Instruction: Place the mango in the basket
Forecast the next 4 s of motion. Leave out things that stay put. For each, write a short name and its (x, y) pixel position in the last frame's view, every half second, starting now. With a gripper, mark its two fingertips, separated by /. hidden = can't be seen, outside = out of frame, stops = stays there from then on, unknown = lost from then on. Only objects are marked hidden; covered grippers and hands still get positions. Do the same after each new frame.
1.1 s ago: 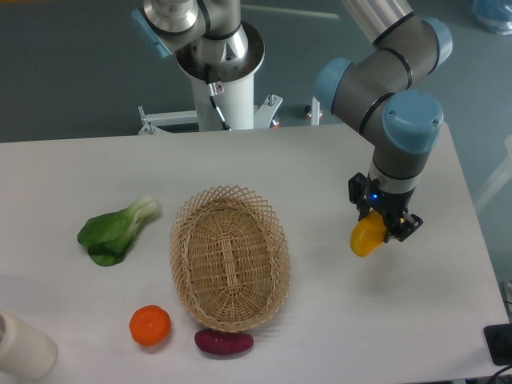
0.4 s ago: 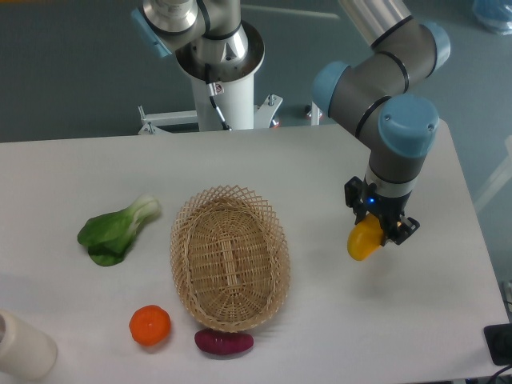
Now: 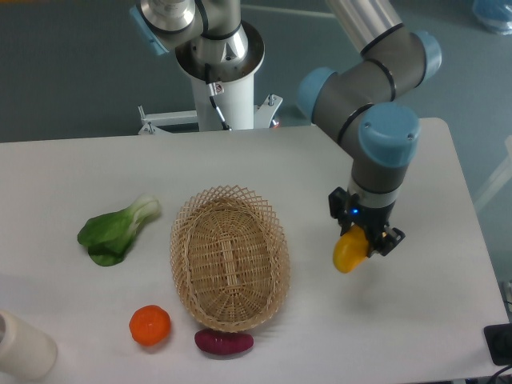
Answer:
yellow mango: (358, 242) (300, 261) (246, 241) (239, 240) (231, 238) (228, 266) stops
gripper: (363, 250)/(350, 239) (304, 266)/(291, 256) (249, 246)/(237, 235) (234, 243)/(224, 233) (235, 247)/(219, 231) (255, 258)/(224, 230) (312, 271)/(274, 245) (378, 264)/(340, 233) (417, 260)/(382, 226)

